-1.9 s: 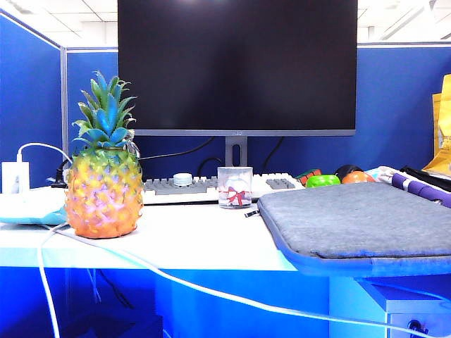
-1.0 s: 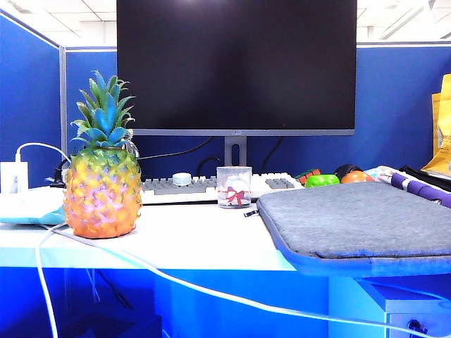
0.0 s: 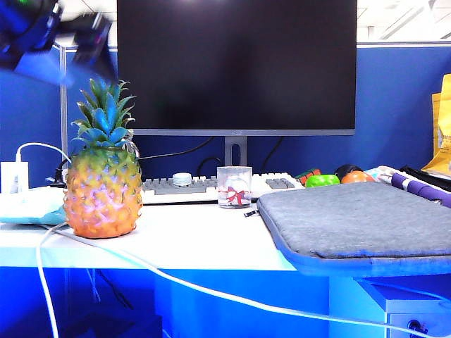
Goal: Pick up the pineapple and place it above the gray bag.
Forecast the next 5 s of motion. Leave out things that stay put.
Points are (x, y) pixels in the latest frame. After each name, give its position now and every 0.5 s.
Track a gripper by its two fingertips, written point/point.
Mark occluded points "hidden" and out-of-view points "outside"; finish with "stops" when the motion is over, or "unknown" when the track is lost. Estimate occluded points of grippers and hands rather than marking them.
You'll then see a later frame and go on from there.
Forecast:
pineapple: (104, 168) (102, 168) (112, 167) (132, 142) (161, 98) (221, 60) (290, 93) (326, 132) (343, 155) (345, 155) (338, 153)
robot's left gripper: (74, 81)/(118, 81) (83, 124)/(126, 122) (102, 133)/(132, 131) (126, 132)/(138, 131) (155, 70)/(166, 66) (212, 24)/(221, 17) (280, 63)/(289, 56) (319, 97)/(329, 90) (339, 119)/(350, 116) (342, 120)/(353, 117) (325, 127)/(361, 117)

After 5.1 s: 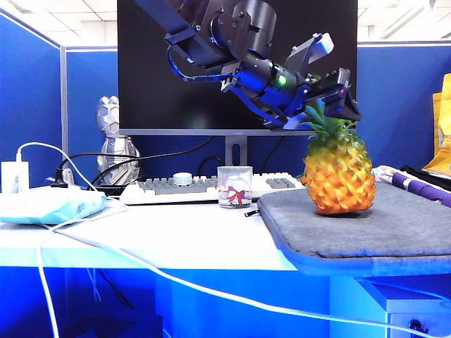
pineapple: (336, 153) (337, 153) (347, 154) stops
robot's left gripper: (322, 128)/(360, 118) (323, 128)/(361, 115) (344, 123)/(386, 108) (335, 124)/(377, 114) (331, 122)/(373, 112) (334, 116)/(377, 105) (329, 119)/(371, 109) (317, 116)/(358, 106) (317, 102)/(358, 87) (281, 52)/(320, 35) outside

